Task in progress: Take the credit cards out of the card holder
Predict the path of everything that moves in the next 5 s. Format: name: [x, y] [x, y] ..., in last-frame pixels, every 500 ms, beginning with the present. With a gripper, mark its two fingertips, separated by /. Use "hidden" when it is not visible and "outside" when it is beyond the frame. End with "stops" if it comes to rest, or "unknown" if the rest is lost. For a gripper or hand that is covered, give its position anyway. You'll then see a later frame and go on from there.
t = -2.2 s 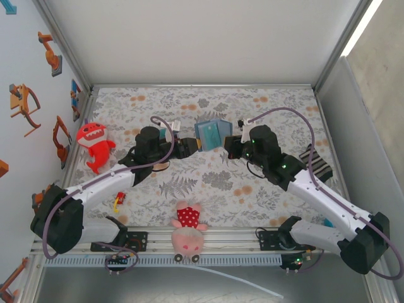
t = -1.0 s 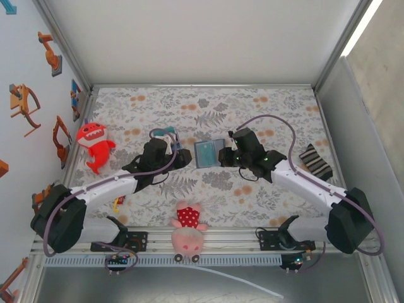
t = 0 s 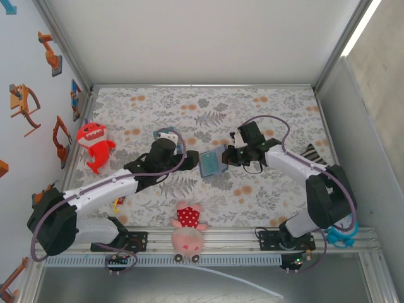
robot's left gripper: [175, 152]/[195, 154] [184, 155]/[204, 162] [187, 158]/[207, 166] [187, 158]/[207, 166] [187, 160]/[206, 168] [187, 160]/[206, 168] [187, 160]/[207, 166] [187, 161]/[207, 165] [185, 164]/[205, 168] stops
robot's right gripper: [222, 160]/[223, 160] [223, 162]/[226, 163] [227, 163]/[233, 164] [234, 164]/[240, 165] [235, 165]/[243, 166] [243, 150]/[252, 151] [234, 151]/[237, 151] [223, 161]/[225, 161] [221, 166]/[223, 166] [219, 166]/[222, 167] [218, 166]/[219, 167]

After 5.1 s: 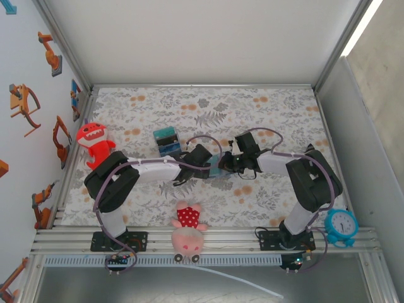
teal credit card: [213, 166] [213, 165] [215, 165] [216, 166] [217, 166] [218, 166] [218, 166] [219, 165] [219, 165] [222, 163] [228, 159]
robot's left gripper: [184, 164]/[204, 169] [184, 164]/[204, 169] [184, 164]/[204, 169] [184, 161]/[204, 167] [187, 157]/[207, 163] stops
robot's right gripper: [218, 166]/[218, 166] [219, 166]/[219, 166] [222, 166]/[222, 166] [224, 166]/[224, 166] [224, 166]/[224, 166] [224, 165]/[224, 165] [223, 163]/[225, 164] [221, 164]/[225, 165] [220, 163]/[220, 163] [224, 162]/[224, 162] [232, 160]/[232, 160]

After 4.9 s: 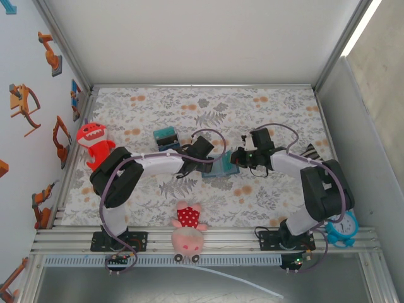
teal credit card: [228, 160] [230, 154] [221, 153] [211, 158] [210, 159] [199, 152] [194, 145] [197, 140] [200, 135] [200, 143] [202, 150]
robot's left gripper: [187, 157]/[207, 163] [186, 144]/[206, 151] [191, 136]/[208, 149] [201, 144]/[209, 155] [206, 157]/[206, 157] [195, 154]/[196, 154] [189, 140]/[190, 140] [196, 136]/[196, 137] [191, 135]/[196, 139] [185, 129]/[194, 141] [195, 144]/[199, 152]
robot's right gripper: [230, 160]/[230, 160] [234, 154]/[234, 154] [226, 153]/[226, 153] [215, 158]/[215, 158] [215, 158]/[215, 158] [218, 156]/[222, 151] [210, 148]/[214, 146] [206, 138]/[208, 135] [206, 136]/[206, 136] [205, 146]/[205, 146] [206, 153]/[206, 153]

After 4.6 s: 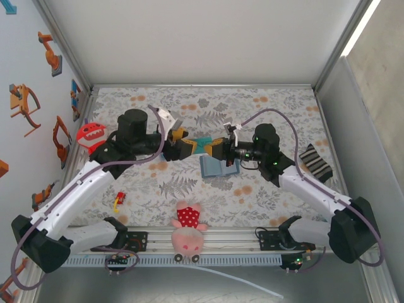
teal credit card: [200, 145] [202, 151] [201, 151] [175, 129] [167, 125] [162, 125] [163, 129] stops
robot's left gripper: [188, 134]/[195, 145] [196, 145]/[200, 152] [201, 150]/[201, 151] [175, 129]/[175, 130] [162, 123]/[162, 123] [163, 124]/[163, 124] [164, 127]/[164, 128] [165, 128]/[165, 128] [164, 122]/[167, 128] [161, 116]/[167, 124] [152, 114]/[170, 127]
robot's right gripper: [205, 147]/[205, 147] [205, 153]/[205, 153] [205, 155]/[206, 151] [208, 152]/[222, 141] [218, 140]/[238, 135] [223, 138]/[245, 134] [224, 137]/[246, 134] [224, 137]/[246, 134] [224, 137]/[246, 134] [227, 140]/[243, 138] [218, 156]/[230, 153]

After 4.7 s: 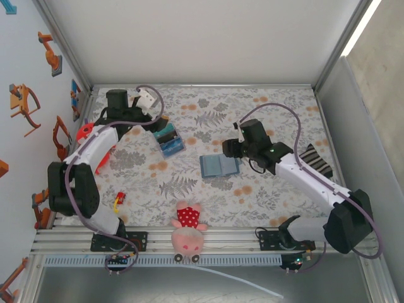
robot's left gripper: [154, 105]/[167, 120] [142, 124]/[163, 132] [126, 135]/[148, 132] [124, 139]/[145, 134] [125, 140]/[146, 135] [127, 139]/[148, 134] [126, 137]/[147, 132] [123, 139]/[145, 133] stops
robot's right gripper: [226, 145]/[239, 143] [212, 163]/[224, 159] [207, 165]/[218, 161] [207, 170]/[219, 165] [206, 170]/[218, 165] [203, 171]/[212, 168] [204, 171]/[215, 167] [198, 170]/[209, 165] [199, 172]/[210, 167] [202, 173]/[207, 171] [205, 173]/[210, 170]

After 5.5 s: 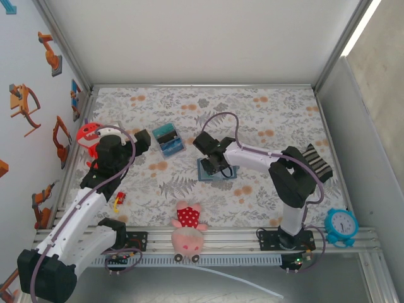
robot's left gripper: [122, 138]/[143, 132] [122, 137]/[143, 131] [124, 137]/[145, 131] [129, 139]/[151, 135] [153, 153]/[175, 155] [169, 159]/[190, 164] [176, 160]/[196, 166] stops
robot's right gripper: [210, 168]/[216, 166] [221, 165]/[228, 163] [229, 166]/[234, 165] [223, 161]/[228, 160] [216, 165]/[219, 165] [215, 166]/[218, 166] [213, 167]/[216, 167] [212, 167]/[215, 168] [212, 167]/[214, 168] [212, 166]/[212, 166] [217, 166]/[217, 166]

